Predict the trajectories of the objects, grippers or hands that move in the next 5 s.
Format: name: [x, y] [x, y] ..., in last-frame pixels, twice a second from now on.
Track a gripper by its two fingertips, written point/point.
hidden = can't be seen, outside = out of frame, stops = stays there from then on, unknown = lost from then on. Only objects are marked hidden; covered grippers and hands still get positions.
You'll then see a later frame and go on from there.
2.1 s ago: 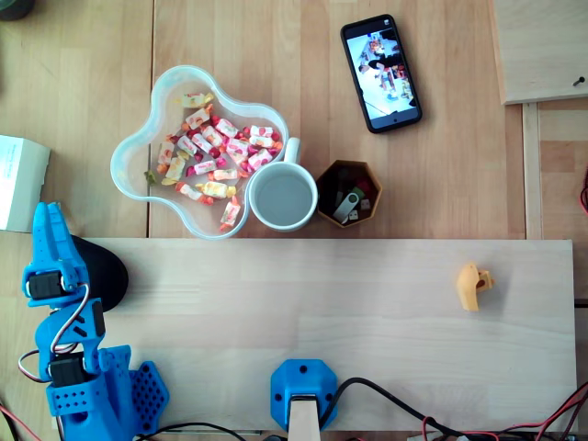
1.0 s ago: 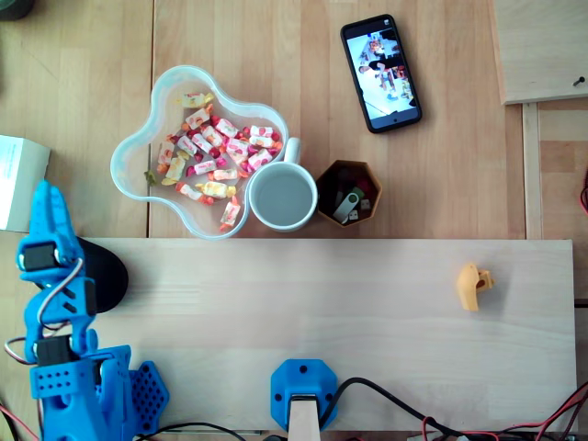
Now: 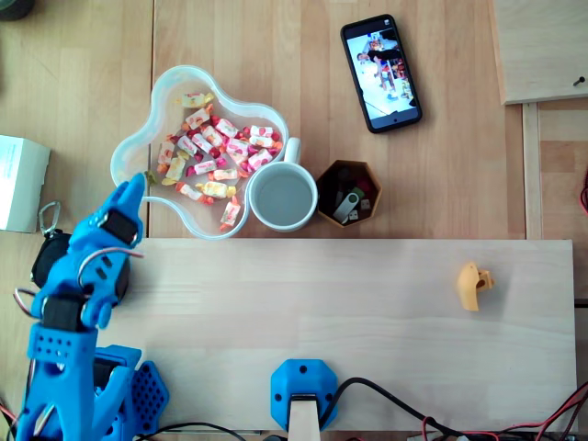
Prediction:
gripper: [131, 178]/[140, 172] [141, 169]/[142, 155] [165, 180]/[166, 166] [168, 184]/[169, 170] [170, 187]/[172, 173] [186, 195]/[189, 182] [192, 183]/[195, 170] [201, 169]/[204, 155] [202, 175]/[205, 162] [194, 163]/[196, 150] [194, 168]/[196, 155]

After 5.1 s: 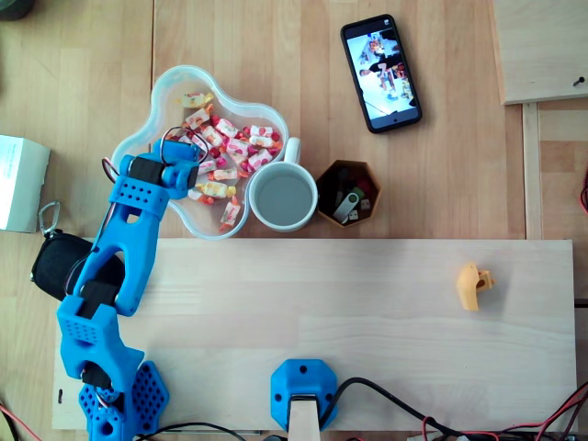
gripper: [194, 168]/[196, 155] [202, 173]/[205, 161] [202, 174]/[205, 161] [202, 178]/[205, 165] [203, 178]/[206, 166] [203, 178]/[206, 166] [205, 177]/[204, 164] [210, 178]/[209, 165] [210, 177]/[209, 164] [211, 177]/[209, 165] [210, 177]/[209, 169]

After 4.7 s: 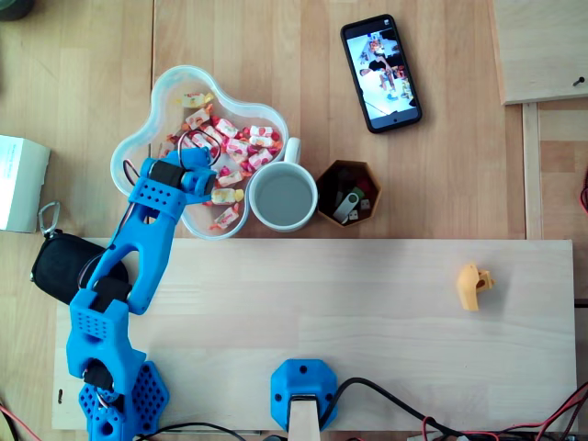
pink wrapped candy: [209, 171] [209, 171] [216, 136] [211, 126] [198, 134] [187, 176] [228, 206] [235, 210] [256, 219] [272, 216] [265, 204]
gripper: [210, 177]/[209, 169] [211, 174]/[210, 167] [216, 124]/[214, 116] [209, 123]/[210, 115] [193, 129]/[194, 121] [175, 178]/[176, 170] [226, 203]/[228, 197] [231, 205]/[233, 200] [266, 229]/[269, 225] [280, 214]/[283, 211] [266, 198]/[268, 194]

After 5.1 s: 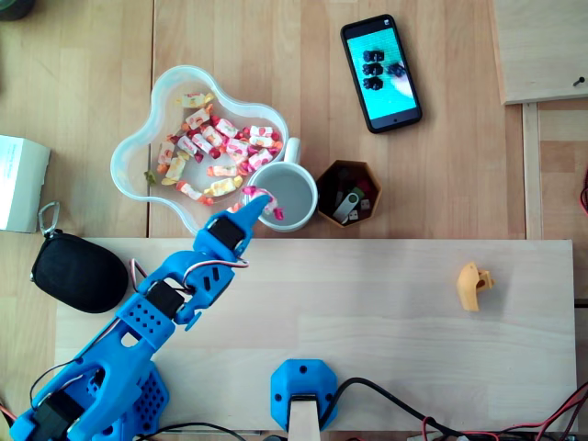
pink wrapped candy: [264, 201] [270, 198] [270, 198] [272, 195] [278, 195] [285, 195] [292, 196] stops
gripper: [267, 199]/[269, 195] [273, 196]/[276, 192] [274, 195]/[276, 191] [275, 192]/[277, 189] [282, 198]/[291, 185] [281, 196]/[299, 173] [201, 140]/[212, 122] [112, 168]/[107, 165] [72, 166]/[64, 162] [14, 183]/outside [45, 191]/[33, 205]

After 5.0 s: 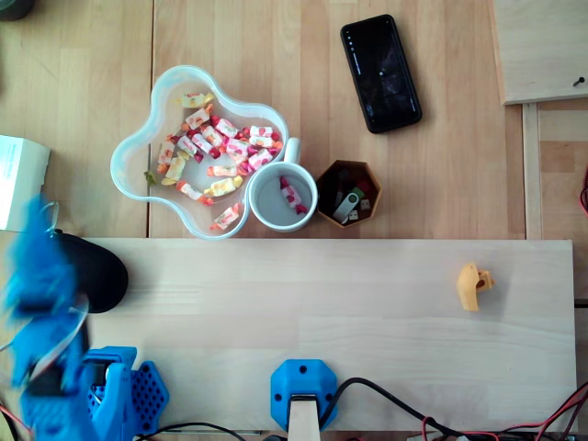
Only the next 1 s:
gripper: [45, 191]/[33, 205] outside [73, 202]/[65, 210]

